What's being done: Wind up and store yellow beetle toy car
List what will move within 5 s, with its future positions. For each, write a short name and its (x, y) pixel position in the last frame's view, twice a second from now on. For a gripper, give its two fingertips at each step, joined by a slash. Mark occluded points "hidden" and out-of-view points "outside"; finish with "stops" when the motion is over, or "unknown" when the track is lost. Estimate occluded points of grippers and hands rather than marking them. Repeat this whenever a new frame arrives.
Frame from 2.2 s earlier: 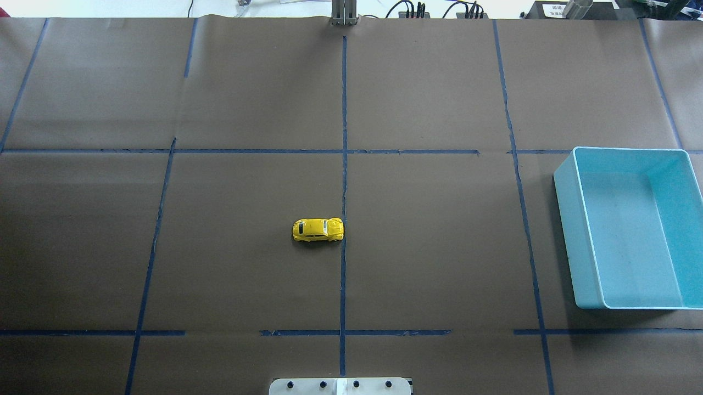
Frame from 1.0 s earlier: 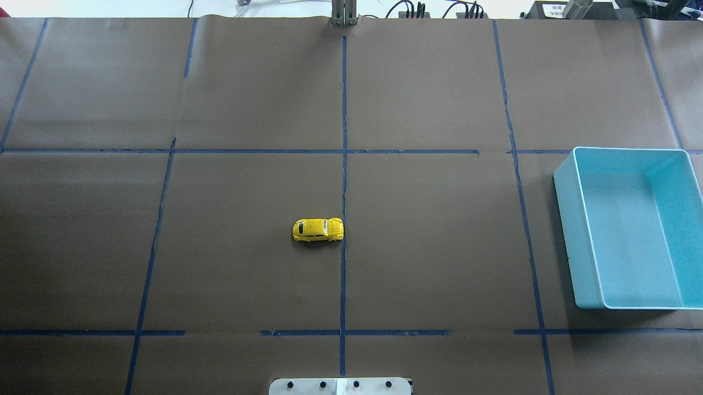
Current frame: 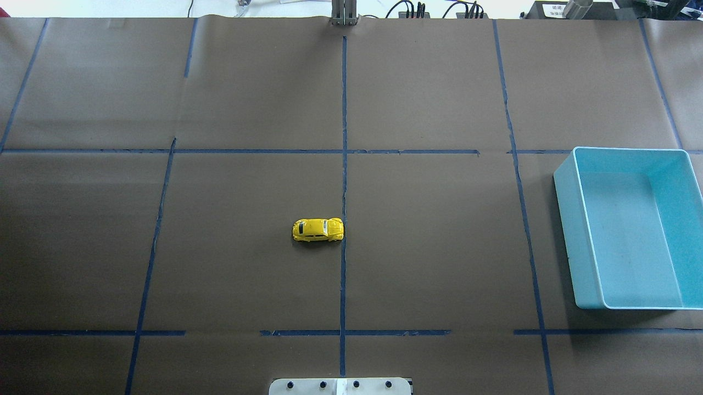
robot's left gripper: outside outside/(23, 192) (112, 180)/(132, 223) (197, 193)/(211, 236) (235, 200)/(243, 244) (270, 200)/(275, 243) (300, 193)/(306, 234) (309, 204)/(315, 243) (314, 209)/(319, 248) (320, 208)/(324, 246) (325, 208)/(329, 246)

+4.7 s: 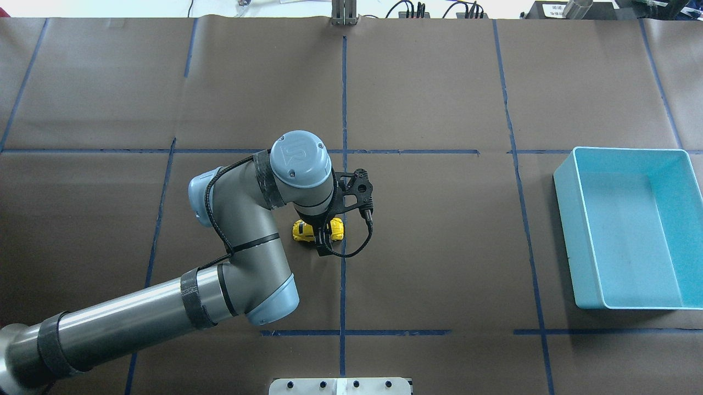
yellow beetle toy car: (319, 229) (318, 230) (318, 231) (320, 230) (324, 227) (328, 225) (321, 225) (293, 222) (258, 222) (233, 222) (301, 227)
robot's left gripper: (321, 208)/(326, 246) (326, 210)/(330, 247) (329, 216)/(332, 250) (330, 222)/(332, 243) (337, 217)/(338, 239) (340, 214)/(341, 236) (334, 214)/(334, 235) (308, 210)/(308, 231) (272, 215)/(271, 237) (232, 211)/(231, 234) (214, 190)/(212, 228)

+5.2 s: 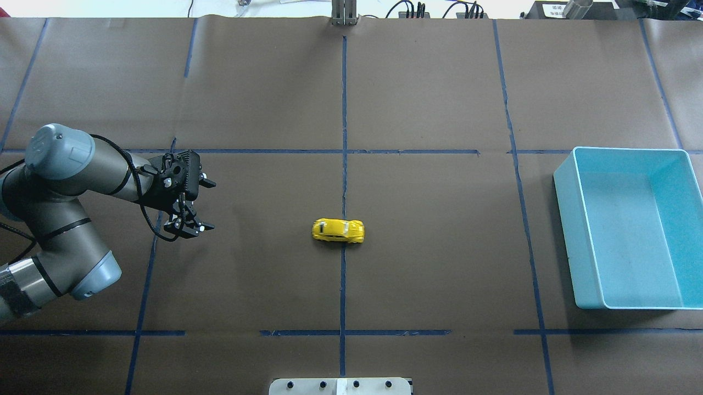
yellow beetle toy car: (338, 230) (518, 241) (533, 242) (533, 242) (533, 242) (533, 242) (533, 242) (533, 242) (533, 242) (533, 242) (558, 233)
robot's left gripper: (212, 188)/(211, 227) (191, 177)/(194, 212) (136, 151)/(144, 180) (57, 134)/(79, 154) outside outside outside outside outside outside outside
robot's right gripper: outside outside outside outside outside (640, 210)/(659, 175) (553, 240)/(557, 196) (536, 263)/(531, 221) (535, 264)/(528, 223) (536, 266)/(529, 227) (532, 251)/(529, 231)

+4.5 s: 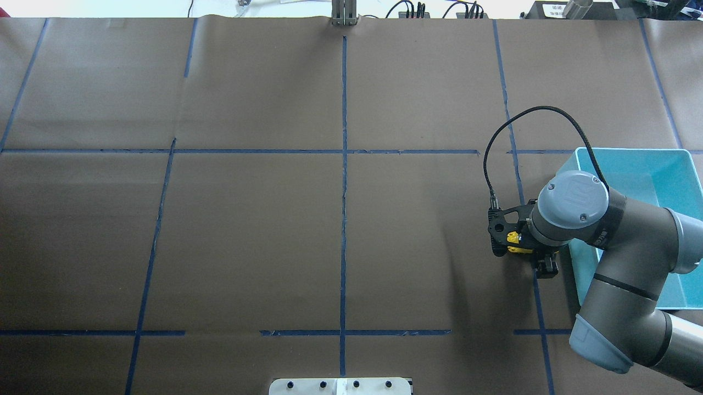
yellow beetle toy car: (533, 242) (558, 233) (583, 223) (613, 220) (635, 222) (634, 226) (630, 226) (624, 225) stops
robot's right gripper: (536, 266)/(529, 227) (532, 251)/(529, 231) (560, 234)/(557, 211) (615, 225)/(609, 202) (633, 229)/(628, 208) (635, 235)/(631, 215) (631, 236)/(626, 217) (622, 233)/(618, 214) (621, 243)/(613, 212) (639, 237)/(634, 197) outside

